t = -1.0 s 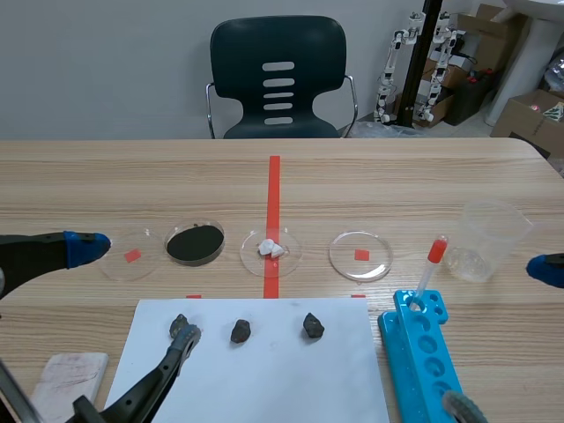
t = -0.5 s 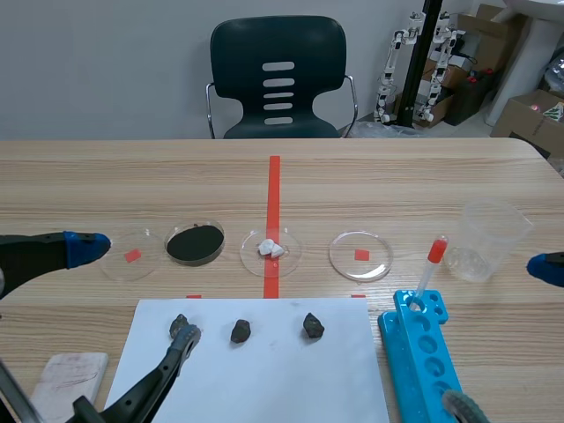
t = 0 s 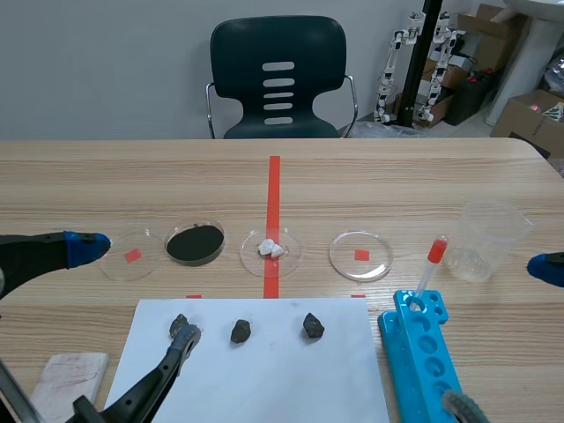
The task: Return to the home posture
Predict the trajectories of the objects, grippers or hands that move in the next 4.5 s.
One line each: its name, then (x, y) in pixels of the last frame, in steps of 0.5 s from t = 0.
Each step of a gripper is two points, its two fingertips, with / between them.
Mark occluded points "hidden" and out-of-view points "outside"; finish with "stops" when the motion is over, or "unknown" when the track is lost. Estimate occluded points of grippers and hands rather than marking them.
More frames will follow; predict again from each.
robot's left gripper: (105, 252)/(184, 324) (105, 252)/(184, 324) (106, 252)/(184, 325) (63, 234)/(144, 315) (58, 238)/(136, 330) (59, 246)/(135, 335) stops
robot's right gripper: (459, 401)/(536, 273) (458, 401)/(536, 272) (460, 407)/(536, 277) (459, 404)/(537, 272) (455, 389)/(538, 250) (443, 411)/(526, 258) stops

